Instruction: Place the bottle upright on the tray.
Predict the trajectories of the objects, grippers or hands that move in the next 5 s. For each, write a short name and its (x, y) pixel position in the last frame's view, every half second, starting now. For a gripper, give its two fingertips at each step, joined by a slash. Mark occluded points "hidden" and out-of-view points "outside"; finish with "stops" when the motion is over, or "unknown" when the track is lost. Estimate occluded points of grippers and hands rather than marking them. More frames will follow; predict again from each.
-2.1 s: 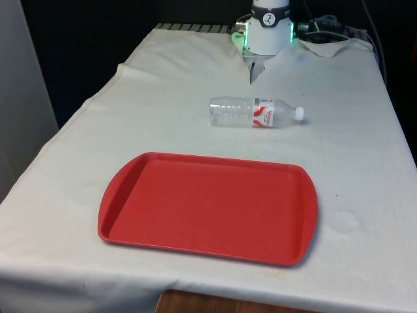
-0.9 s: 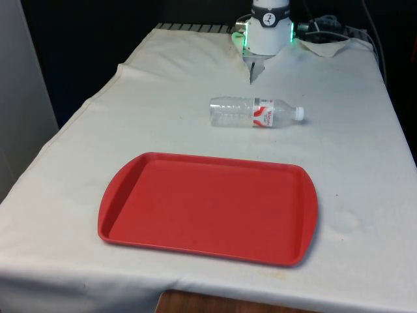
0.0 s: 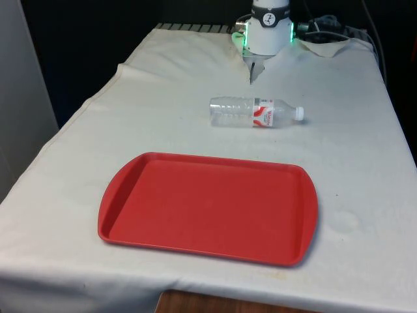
black robot gripper: outside outside outside outside outside outside outside (263, 6)/(263, 0) (268, 16)/(268, 3) (273, 29)/(272, 12) (273, 42)/(272, 24)

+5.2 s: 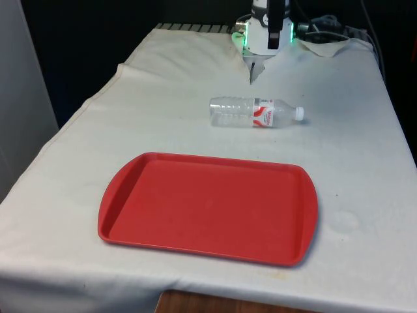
black robot gripper: (273, 47)/(272, 29) (275, 58)/(274, 39) (278, 70)/(276, 51) (278, 80)/(276, 61) (277, 90)/(275, 70) (276, 96)/(274, 75) (275, 100)/(273, 79) (274, 103)/(272, 83) (272, 105)/(270, 84) (268, 104)/(267, 84) (265, 104)/(264, 84)

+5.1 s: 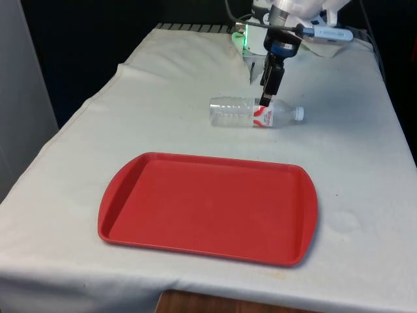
black robot gripper: (264, 104)/(264, 83) (256, 101)/(258, 81) (252, 99)/(254, 79) (249, 96)/(253, 76) (251, 97)/(253, 77) (255, 98)/(256, 77) (257, 100)/(258, 79) (257, 103)/(259, 82) (260, 109)/(262, 88) (262, 114)/(265, 93) (263, 117)/(266, 96)

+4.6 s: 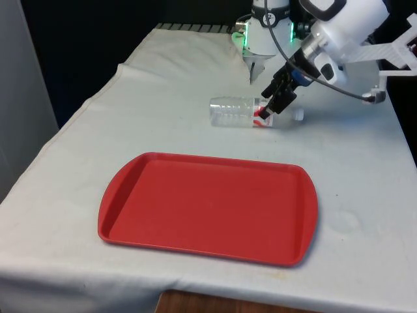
clear plastic bottle: (254, 113) (254, 113) (254, 113) (254, 113) (254, 113) (253, 108) (253, 107) (253, 103) (253, 94) (255, 87) (257, 80)
black robot gripper: (263, 115)/(265, 95) (263, 117)/(266, 96) (262, 118)/(266, 97) (262, 118)/(265, 97) (262, 118)/(265, 97) (259, 115)/(263, 100) (258, 113)/(262, 101) (258, 109)/(261, 97) (258, 100)/(261, 89) (260, 93)/(263, 82) (263, 85)/(266, 74)

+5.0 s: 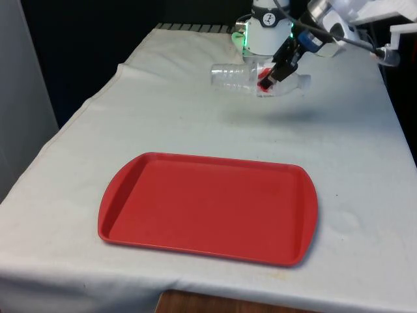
clear plastic bottle: (257, 80) (261, 71) (268, 72) (275, 76) (281, 81) (287, 85) (292, 89) (297, 91) (302, 92) (307, 93) (310, 94)
black robot gripper: (263, 85)/(266, 74) (267, 77)/(269, 65) (274, 77)/(275, 65) (280, 81)/(281, 70) (287, 86)/(287, 74) (293, 90)/(292, 78) (298, 92)/(296, 81) (302, 93)/(300, 82) (308, 94)/(305, 82) (313, 94)/(310, 83) (316, 95)/(313, 83)

